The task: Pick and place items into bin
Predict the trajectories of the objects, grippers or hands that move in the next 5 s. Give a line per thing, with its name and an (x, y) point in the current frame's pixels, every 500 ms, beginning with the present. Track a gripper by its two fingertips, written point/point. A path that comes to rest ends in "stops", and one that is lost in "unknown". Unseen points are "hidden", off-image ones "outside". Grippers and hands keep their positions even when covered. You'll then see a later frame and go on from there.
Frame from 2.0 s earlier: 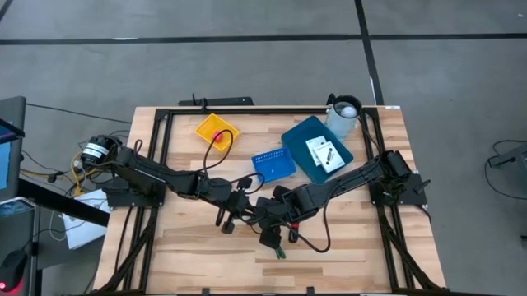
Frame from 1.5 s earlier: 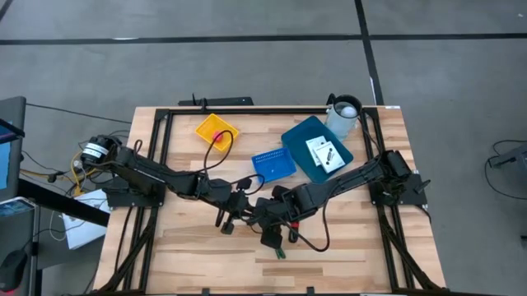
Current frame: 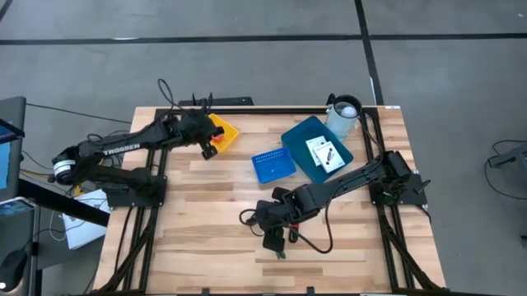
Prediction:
robot's left gripper: (214, 132)/(214, 132) (209, 132)/(209, 133) (210, 130)/(213, 133) (205, 111)/(210, 116) (184, 121)/(185, 128) (174, 132)/(175, 139) (175, 135)/(176, 142) stops
robot's right gripper: (266, 229)/(268, 220) (266, 229)/(268, 221) (266, 229)/(268, 221) (272, 228)/(273, 220) (269, 222)/(271, 217) (266, 225)/(268, 220) (265, 238)/(268, 234) (266, 240)/(270, 235) (267, 242)/(275, 232) (270, 244)/(277, 235) (276, 237)/(277, 235)

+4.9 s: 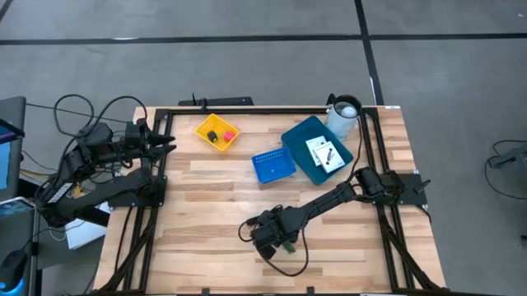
green cable bundle: (279, 237) (263, 217) hidden hidden hidden hidden hidden (274, 154) (267, 159) (263, 162) (263, 162)
robot's right gripper: (275, 238)/(278, 235) (265, 226)/(266, 225) (260, 172)/(260, 171) (265, 156)/(265, 155) (264, 155)/(264, 154) (264, 157)/(264, 157) (270, 151)/(270, 150) (269, 154)/(269, 154) (267, 160)/(269, 156) (276, 171)/(279, 163) (293, 204)/(300, 199)

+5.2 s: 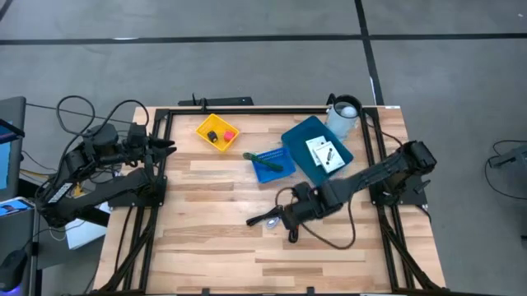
black cable with red strap: (294, 225) hidden hidden hidden (289, 193) (280, 160) (275, 149) (274, 150) (276, 157) (278, 161) (280, 162)
robot's right gripper: (295, 215)/(303, 211) (290, 231)/(298, 229) (290, 224)/(298, 222) (295, 227)/(296, 226) (288, 197)/(289, 196) (283, 159)/(284, 159) (273, 153)/(275, 153) (273, 156)/(276, 155) (275, 160)/(278, 159) (272, 161)/(280, 158) (268, 172)/(273, 166)

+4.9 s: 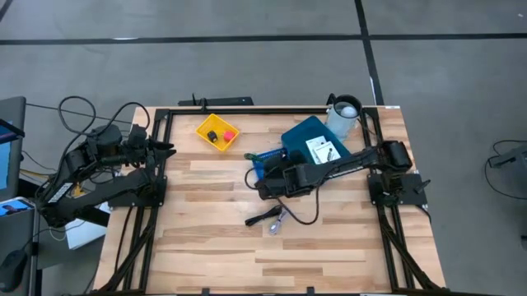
robot's left gripper: (175, 146)/(177, 150) (175, 141)/(177, 146) (175, 136)/(178, 141) (209, 165)/(209, 170) (229, 190)/(231, 196) (253, 212)/(255, 219) (256, 212)/(258, 220) stops
robot's right gripper: (268, 165)/(274, 160) (299, 188)/(301, 181) (313, 196)/(315, 189) (318, 206)/(319, 200) (324, 218)/(324, 212) (328, 225)/(328, 219) (336, 235)/(335, 229) (341, 241)/(340, 235) (343, 243)/(342, 236) (343, 239)/(342, 233) (344, 235)/(343, 229)

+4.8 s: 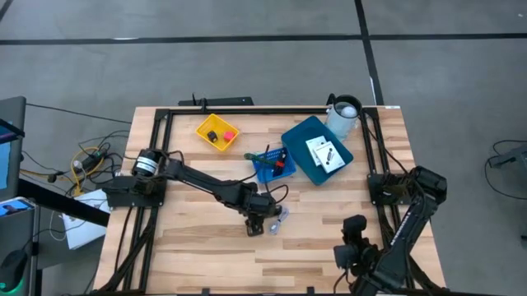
robot's left gripper: (259, 209)/(261, 219) (259, 210)/(261, 219) (262, 205)/(262, 206) (266, 202)/(266, 202) (265, 203)/(266, 208) (260, 204)/(260, 215) (260, 210)/(260, 212) (257, 205)/(257, 206) (257, 174)/(257, 175) (264, 163)/(264, 165) (267, 162)/(267, 165)

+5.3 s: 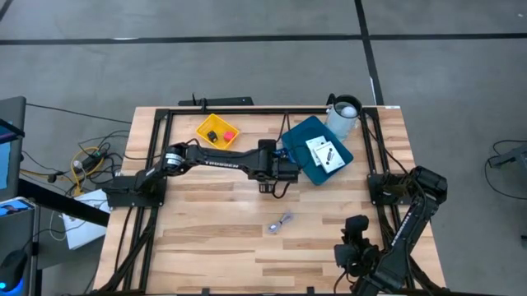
robot's left gripper: (269, 160)/(269, 166) (260, 164)/(261, 171) (276, 181)/(277, 189) (264, 189)/(263, 198) (221, 174)/(221, 183) (212, 174)/(213, 181) (211, 177)/(212, 184) (210, 179)/(211, 185) (211, 180)/(212, 186) (212, 181)/(213, 187) (213, 184)/(213, 190)
robot's right gripper: (343, 236)/(342, 230) (344, 238)/(343, 232) (327, 240)/(327, 234) (304, 241)/(303, 235) (298, 237)/(295, 231) (289, 225)/(285, 218) (286, 225)/(280, 214) (284, 224)/(279, 215) (284, 230)/(280, 223) (281, 221)/(280, 219) (268, 185)/(267, 184)

